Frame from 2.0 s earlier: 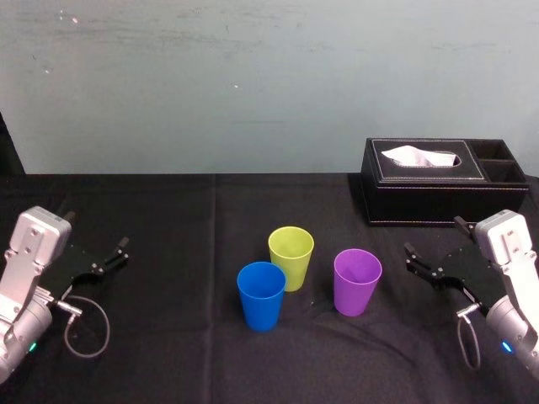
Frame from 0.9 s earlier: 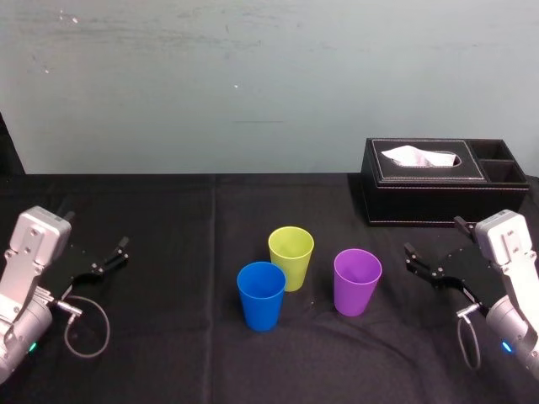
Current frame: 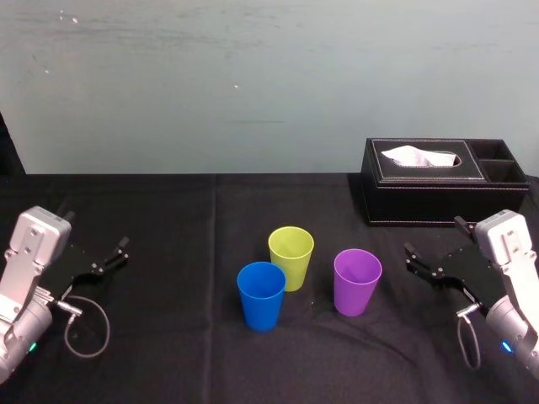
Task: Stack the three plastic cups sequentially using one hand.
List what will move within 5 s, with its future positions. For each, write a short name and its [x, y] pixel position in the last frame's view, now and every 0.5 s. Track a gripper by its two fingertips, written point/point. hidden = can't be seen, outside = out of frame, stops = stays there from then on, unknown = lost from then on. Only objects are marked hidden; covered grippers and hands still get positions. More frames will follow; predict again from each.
purple plastic cup: [356, 281] [356, 281] [356, 281] [356, 281] [356, 281] [356, 281] [356, 281] [356, 281] [356, 281] [356, 278] [352, 265]
robot's right gripper: [408, 243]/[455, 220] [410, 239]/[458, 217] [405, 262]/[451, 242] [369, 310]/[411, 287] [344, 308]/[386, 286] [340, 301]/[382, 282] [336, 294]/[378, 275] [332, 294]/[374, 276] [329, 290]/[370, 273] [331, 289]/[368, 273] [334, 285]/[364, 272]

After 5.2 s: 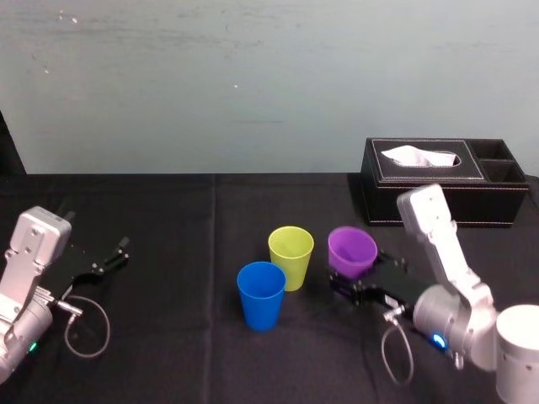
purple plastic cup: [351, 260] [328, 226] [308, 203] [298, 208] [293, 214] [292, 218] [291, 238] [291, 251] stops
robot's right gripper: [329, 269]/[359, 255] [308, 220]/[339, 205] [285, 212]/[315, 197] [276, 216]/[305, 202] [273, 223]/[302, 208] [272, 228]/[300, 213] [269, 230]/[304, 211] [267, 231]/[307, 210] [280, 229]/[320, 206] [298, 289]/[339, 263] [285, 331]/[326, 301]

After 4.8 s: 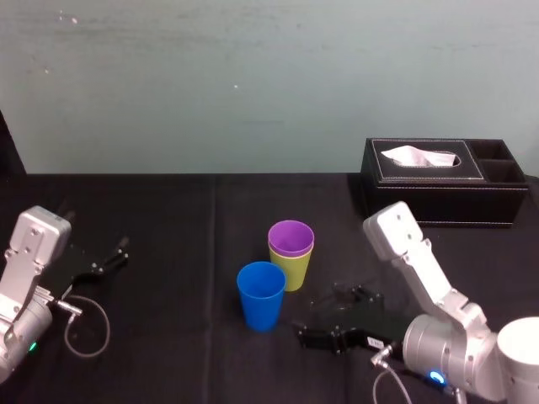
robot's right gripper: [294, 323]/[335, 294] [272, 329]/[314, 300] [258, 331]/[300, 303] [248, 326]/[290, 298] [243, 322]/[285, 296] [238, 315]/[280, 290] [240, 313]/[281, 288] [240, 313]/[281, 288] [235, 312]/[276, 287] [235, 311]/[275, 287] [240, 308]/[270, 290]

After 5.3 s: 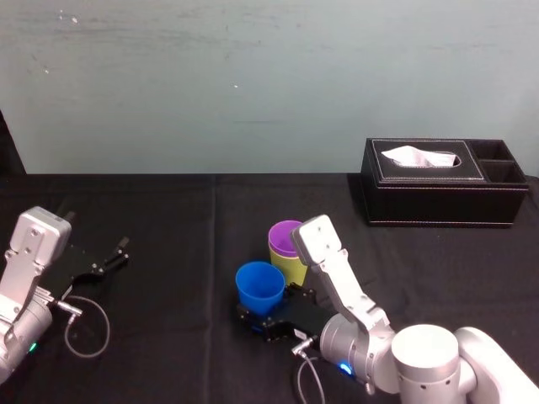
blue plastic cup: [260, 295] [261, 259] [275, 217] [290, 202] [294, 210] [293, 215] [294, 218] [292, 237] [291, 246] stops
robot's right gripper: [240, 306]/[270, 288] [238, 280]/[268, 261] [251, 221]/[282, 204] [270, 212]/[301, 197] [274, 220]/[305, 205] [272, 224]/[302, 211] [275, 229]/[304, 216] [269, 232]/[311, 213] [275, 221]/[319, 202] [320, 209]/[369, 193] [344, 233]/[396, 222]

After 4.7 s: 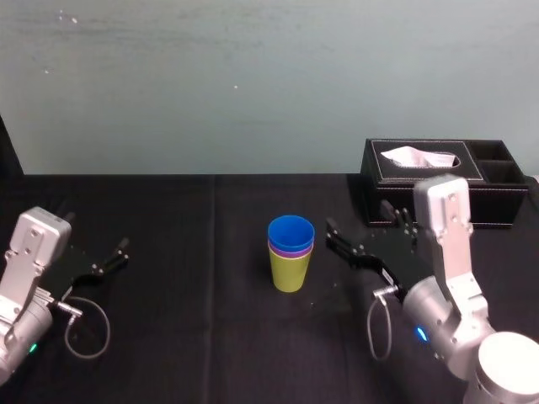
robot's right gripper: [331, 220]/[381, 205] [343, 235]/[394, 225] stops

